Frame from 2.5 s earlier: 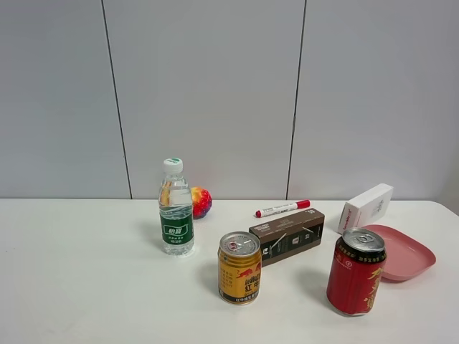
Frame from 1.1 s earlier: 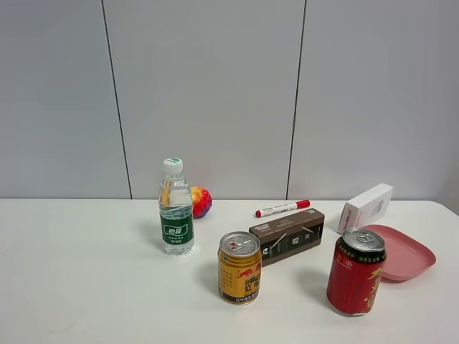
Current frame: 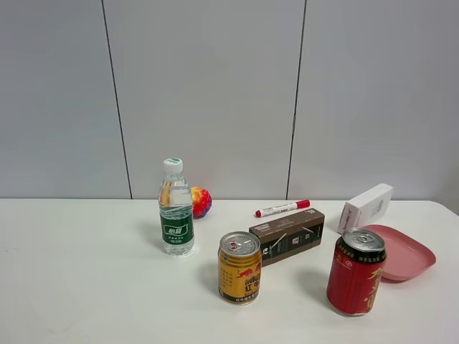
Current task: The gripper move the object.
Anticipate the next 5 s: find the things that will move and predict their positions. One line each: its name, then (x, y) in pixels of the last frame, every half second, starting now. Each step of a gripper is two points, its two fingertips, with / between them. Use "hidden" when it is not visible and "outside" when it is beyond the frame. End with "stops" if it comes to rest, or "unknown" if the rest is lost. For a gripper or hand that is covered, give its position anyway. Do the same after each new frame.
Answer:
gold Red Bull can: (240, 267) (240, 267) (240, 267) (240, 267) (240, 267) (240, 267) (240, 267) (240, 269) (241, 228) (216, 103) (142, 44)
black robot gripper: outside (132, 6)/(122, 16) (223, 131)/(216, 127) (250, 237)/(244, 216) (252, 268)/(246, 241) (246, 291)/(242, 261) (245, 301)/(240, 272) (245, 295)/(241, 274) (248, 250)/(242, 232) (230, 121)/(213, 112) (162, 56)/(131, 51)

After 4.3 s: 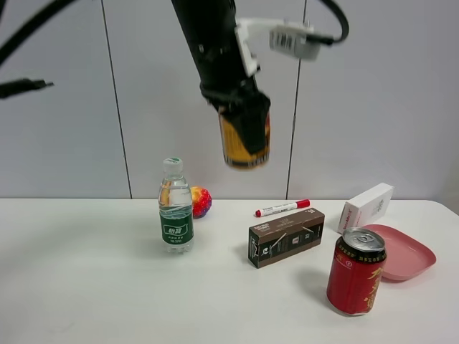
gold Red Bull can: (245, 132) (166, 52) (109, 72) (114, 141) (123, 170) (128, 185) (129, 196) (128, 201) stops
black robot gripper: (256, 152)/(245, 141) (184, 67)/(157, 59) (130, 82)/(97, 83) (133, 148)/(102, 153) (140, 176)/(110, 180) (144, 193)/(115, 193) (145, 203)/(116, 201) (144, 207)/(114, 204) (136, 178)/(102, 173) (130, 151)/(92, 145) outside

